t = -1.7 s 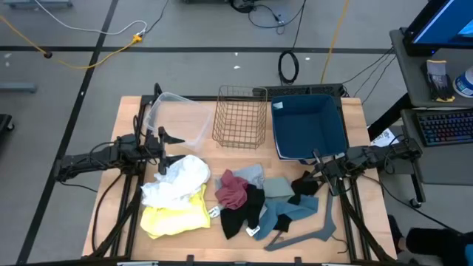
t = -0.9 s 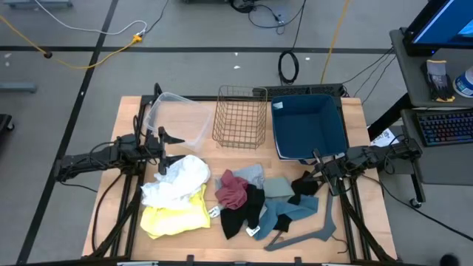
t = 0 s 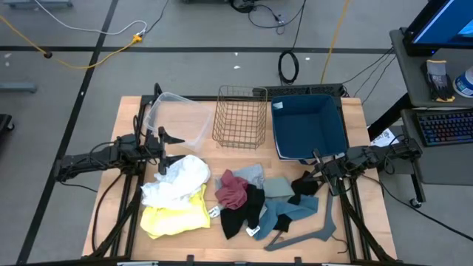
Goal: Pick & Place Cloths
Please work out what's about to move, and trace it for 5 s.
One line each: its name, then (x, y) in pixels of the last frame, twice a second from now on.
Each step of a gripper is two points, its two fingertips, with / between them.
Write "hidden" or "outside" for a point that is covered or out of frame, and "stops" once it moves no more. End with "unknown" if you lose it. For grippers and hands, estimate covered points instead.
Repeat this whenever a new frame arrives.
robot's left gripper: (185, 142)/(186, 156) (185, 142)/(186, 156) (185, 142)/(186, 156) (185, 142)/(186, 156) (185, 142)/(186, 156) (185, 144)/(183, 156) (185, 153)/(180, 164) (182, 149)/(179, 162) (189, 147)/(190, 160) (195, 148)/(200, 162) (196, 151)/(200, 166)

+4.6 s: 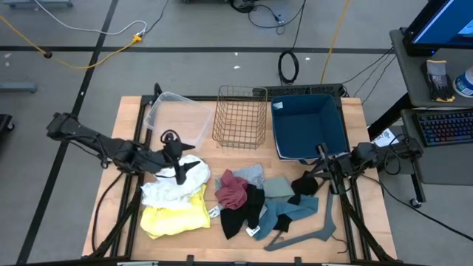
blue sock: (282, 212) (282, 212) (282, 212) (282, 212) (282, 212) (282, 212) (275, 205) (264, 194) (250, 187) (238, 185) (235, 187)
robot's left gripper: (196, 147)/(201, 162) (197, 153)/(200, 168) (197, 158)/(199, 173) (197, 158)/(199, 173) (197, 158)/(200, 173) (197, 158)/(200, 173) (205, 162)/(207, 178) (223, 173)/(221, 191) (234, 171)/(233, 188) (235, 176)/(232, 193) (234, 180)/(233, 190)
robot's right gripper: (307, 176)/(307, 176) (297, 189)/(297, 189) (280, 199)/(279, 197) (280, 215)/(275, 206) (275, 213)/(270, 202) (272, 208)/(271, 205) (268, 207)/(268, 206) (264, 184)/(264, 184) (249, 179)/(249, 179) (231, 182)/(231, 182) (229, 188)/(229, 187)

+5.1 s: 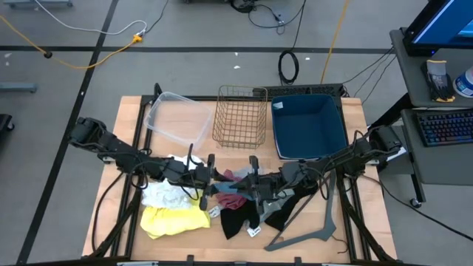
blue sock: (235, 188) (235, 188) (220, 160) (199, 123) (184, 105) (182, 111) (180, 117) (181, 121) (184, 125) stops
robot's left gripper: (234, 183)/(233, 187) (234, 181)/(234, 181) (223, 155)/(223, 155) (192, 111)/(192, 111) (181, 96)/(181, 96) (181, 102)/(182, 102) (180, 109)/(180, 109) (181, 113)/(183, 114) (182, 114)/(190, 119) (192, 110)/(199, 118) (191, 116)/(196, 125)
robot's right gripper: (230, 189)/(230, 189) (237, 196)/(236, 186) (256, 205)/(253, 190) (267, 204)/(263, 190) (269, 202)/(266, 189) (269, 202)/(266, 189) (269, 202)/(266, 189) (269, 202)/(266, 189) (276, 216)/(270, 203) (284, 227)/(277, 213) (290, 216)/(285, 203)

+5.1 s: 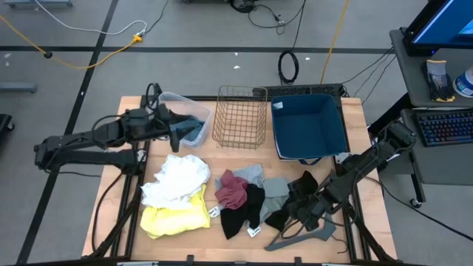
black sock: (295, 199) (295, 199) (297, 197) (297, 197) (297, 197) (296, 198) (296, 198) (294, 198) (281, 195) (269, 192) (267, 173)
robot's left gripper: (192, 118)/(195, 128) (194, 126)/(197, 137) (195, 126)/(197, 137) (195, 126)/(197, 137) (195, 126)/(197, 137) (195, 127)/(197, 138) (194, 127)/(197, 138) (195, 127)/(197, 139) (195, 134)/(197, 145) (210, 142)/(211, 153) (231, 152)/(229, 164)
robot's right gripper: (292, 214)/(287, 202) (294, 208)/(290, 195) (297, 203)/(295, 194) (296, 205)/(295, 198) (299, 207)/(297, 199) (299, 206)/(297, 200) (299, 203)/(299, 201) (299, 206)/(299, 206) (291, 200)/(291, 200) (285, 186)/(285, 186) (283, 165)/(283, 165)

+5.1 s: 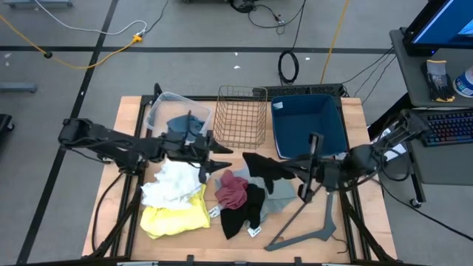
black sock: (266, 169) (249, 162) (241, 160) (234, 157) (232, 157) (233, 160) (224, 151) (215, 142) (206, 130) (200, 115) (193, 105)
robot's left gripper: (234, 153)/(232, 164) (241, 157)/(238, 173) (243, 156)/(238, 174) (243, 154)/(239, 172) (243, 153)/(242, 162) (242, 155)/(242, 156) (235, 146)/(235, 146) (223, 132)/(223, 132) (205, 112)/(205, 112) (199, 95)/(199, 95) (191, 81)/(191, 81)
robot's right gripper: (279, 164)/(279, 164) (262, 160)/(262, 160) (251, 154)/(251, 154) (242, 151)/(242, 151) (238, 155)/(238, 155) (235, 168)/(236, 166) (239, 183)/(239, 177) (249, 195)/(248, 188) (262, 204)/(260, 198) (274, 212)/(273, 206) (281, 218)/(280, 212)

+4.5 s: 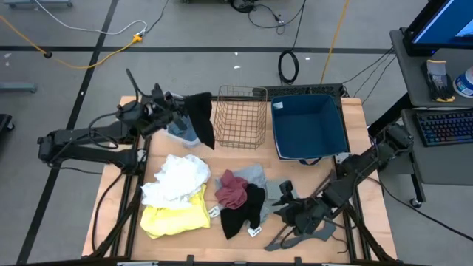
black sock: (200, 115) (193, 105) (186, 100) (183, 108) (180, 116) (182, 121) (183, 125) stops
robot's left gripper: (199, 95)/(199, 95) (191, 81)/(191, 81) (181, 78)/(181, 78) (175, 83)/(175, 83) (172, 95)/(172, 95) (180, 107)/(180, 107) (178, 114)/(178, 114) (178, 116)/(180, 116) (177, 116)/(182, 117) (174, 115)/(185, 118) (180, 110)/(191, 113)
robot's right gripper: (274, 212)/(273, 206) (281, 218)/(280, 212) (287, 219)/(285, 213) stops

